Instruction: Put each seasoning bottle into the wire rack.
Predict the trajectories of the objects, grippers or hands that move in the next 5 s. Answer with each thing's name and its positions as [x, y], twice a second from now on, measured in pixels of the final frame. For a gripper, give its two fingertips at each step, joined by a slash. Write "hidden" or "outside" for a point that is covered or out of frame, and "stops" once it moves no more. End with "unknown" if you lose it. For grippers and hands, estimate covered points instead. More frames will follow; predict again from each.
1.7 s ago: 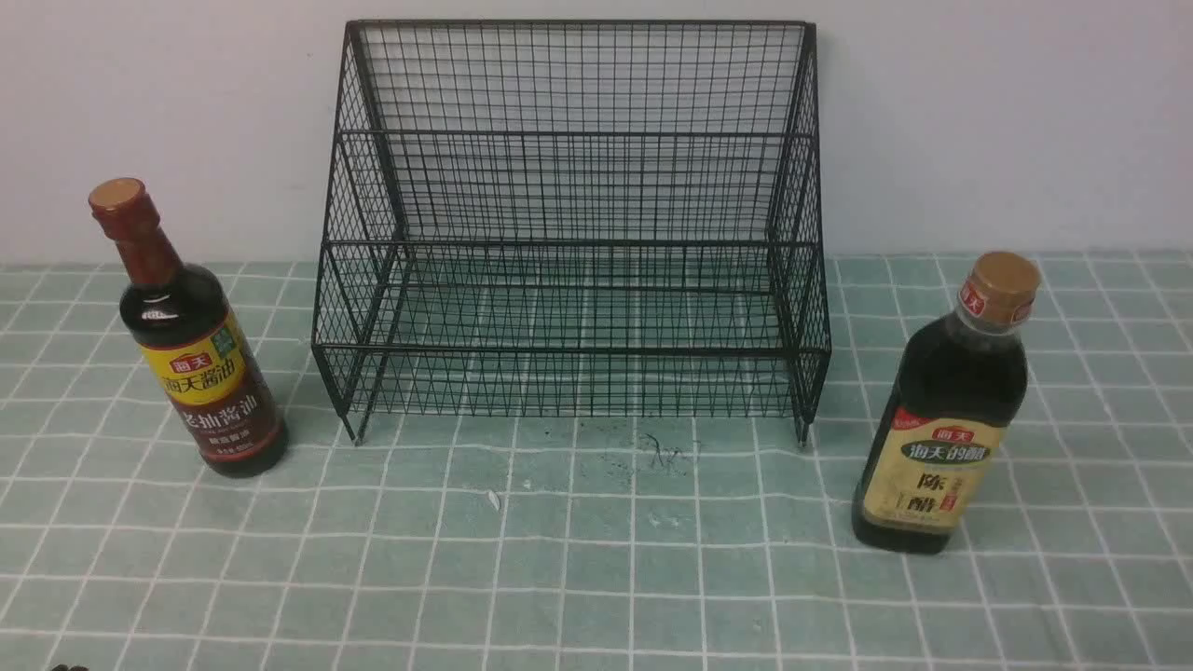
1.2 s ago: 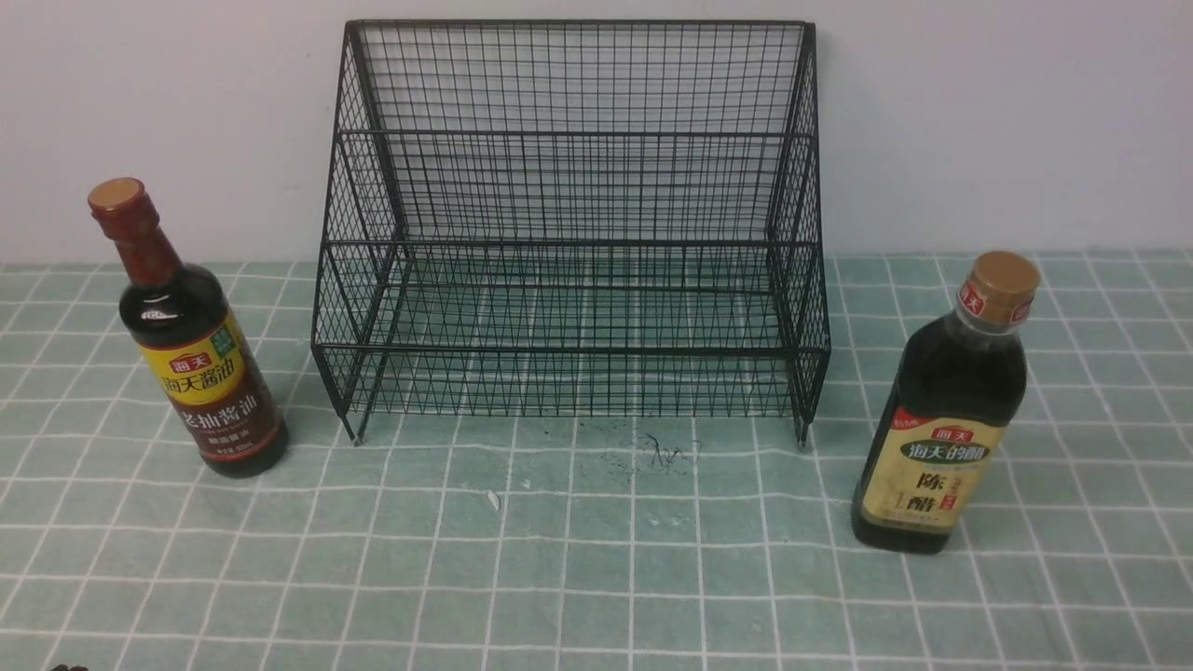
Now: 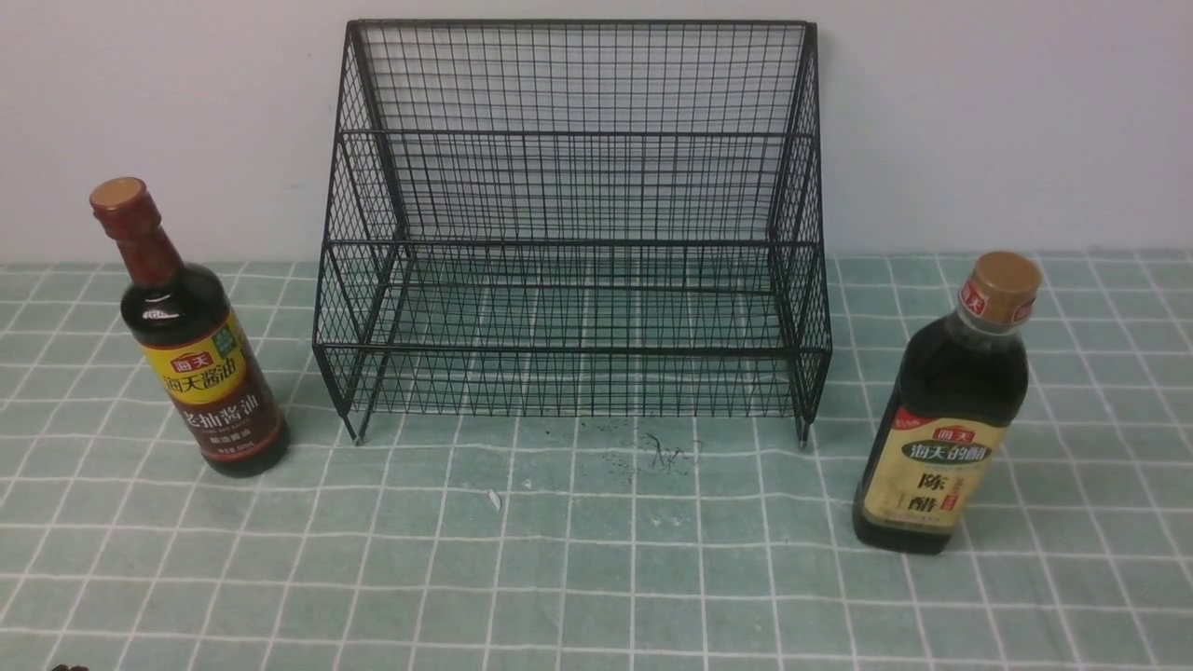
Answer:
vinegar bottle with gold cap: [947, 408] [947, 408] [947, 408] [951, 408] [973, 336] [960, 221] [866, 206] [772, 190] [758, 227] [749, 250] [749, 250]
robot's right gripper: outside outside [1083, 230]/[1157, 230] [937, 303]/[1028, 286] [978, 302]/[1030, 290] [890, 6]/outside [738, 28]/[785, 14] [728, 61]/[774, 47] [708, 156]/[752, 142] outside outside

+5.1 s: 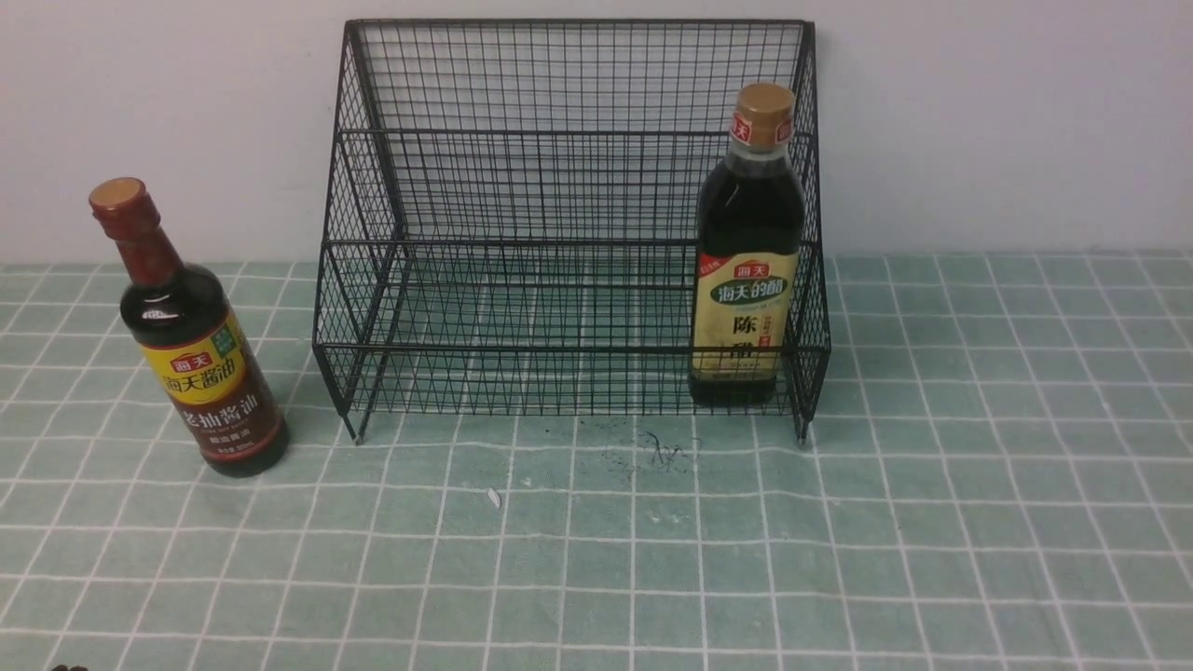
robot's left gripper: outside outside outside outside outside outside outside outside outside/[57, 104] [50, 189]/[156, 163] [93, 236]/[175, 216]

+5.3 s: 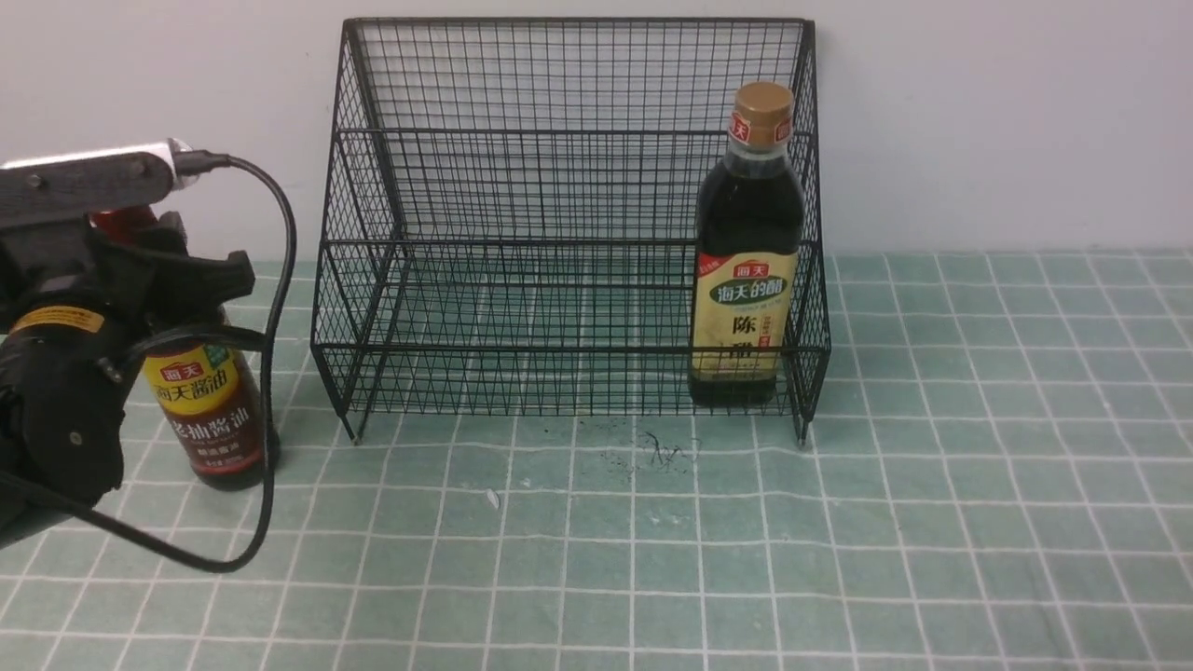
soy sauce bottle with red neck: [186, 350] [259, 243] [333, 135] [387, 90] [415, 139] [442, 188] [448, 198] stops
robot's left gripper: [129, 225]/[174, 218] outside outside outside [417, 26]/[455, 30] [426, 67]/[470, 69] outside outside outside outside outside

